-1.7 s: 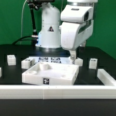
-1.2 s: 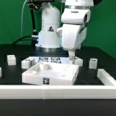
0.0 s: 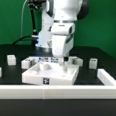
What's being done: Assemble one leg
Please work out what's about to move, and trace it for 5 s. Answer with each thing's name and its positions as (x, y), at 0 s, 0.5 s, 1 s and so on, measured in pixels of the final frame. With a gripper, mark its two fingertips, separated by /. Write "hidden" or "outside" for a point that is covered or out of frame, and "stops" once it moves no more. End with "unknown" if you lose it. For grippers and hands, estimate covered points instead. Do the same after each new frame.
white square tabletop: (51, 73) (51, 73) (51, 72) (51, 71) (58, 73) (61, 74) (73, 76) (81, 78) (82, 79) stops
gripper: (62, 65)/(66, 61) (59, 70)/(63, 66) (61, 69)/(62, 68) (61, 68)/(62, 68) (63, 68)/(63, 67) (64, 69)/(64, 68) (69, 71)/(69, 71) (78, 73)/(78, 73) (79, 75)/(76, 71) (79, 76)/(76, 70) (82, 62)/(81, 58)

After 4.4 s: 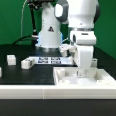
gripper: (79, 76)/(76, 70) (81, 65)/(79, 61) (84, 60)/(84, 56) (82, 59)/(90, 57) (82, 60)/(95, 58) (81, 60)/(97, 59) (85, 62)/(101, 62) (85, 62)/(101, 62) (82, 61)/(98, 61) (84, 61)/(100, 62) (86, 62)/(101, 63)

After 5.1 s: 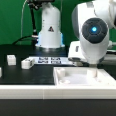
white table leg with tags: (93, 63) (93, 63) (93, 63) (93, 54) (93, 52) (89, 53) (90, 52) (92, 53) (95, 52) (95, 54) (96, 55)
gripper: (86, 63)/(101, 64) (88, 64)/(99, 64) (90, 64)/(97, 64) (89, 56)/(96, 56) (90, 52)/(97, 53) (85, 54)/(93, 53) (86, 51)/(94, 50) (88, 50)/(96, 49) (89, 48)/(98, 47) (93, 49)/(102, 48) (92, 50)/(101, 49)

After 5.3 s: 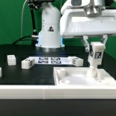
white table leg with tags: (96, 55) (100, 64) (105, 68) (105, 71) stops
gripper: (91, 52)/(99, 52) (95, 58)/(104, 58) (100, 64)/(109, 63) (100, 66)/(109, 66) (98, 66)/(109, 65) (94, 66)/(113, 65) (96, 61)/(115, 59) (95, 64)/(115, 61) (97, 64)/outside (94, 65)/(115, 62) (98, 64)/(112, 63)

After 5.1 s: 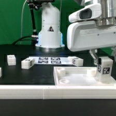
white table leg with tags: (105, 71) (103, 71) (102, 71) (102, 71) (103, 71) (103, 71) (103, 71) (104, 71) (104, 71) (103, 71) (103, 71)
gripper: (100, 64)/(110, 63) (99, 64)/(109, 63) (97, 63)/(107, 63) (97, 62)/(105, 63) (94, 63)/(108, 63) (91, 65)/(115, 64) (92, 66)/(114, 65) (97, 66)/(111, 65) (99, 65)/(108, 65) (99, 65)/(110, 66) (101, 65)/(108, 66)

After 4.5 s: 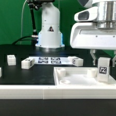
gripper: (99, 65)/(110, 66) (101, 65)/(108, 66) (101, 65)/(107, 67) (94, 64)/(113, 67) (92, 66)/(115, 68) (92, 66)/(115, 66) (93, 66)/(111, 66) (97, 66)/(107, 66) (98, 66)/(108, 67) (100, 66)/(107, 68) (102, 66)/(107, 68)

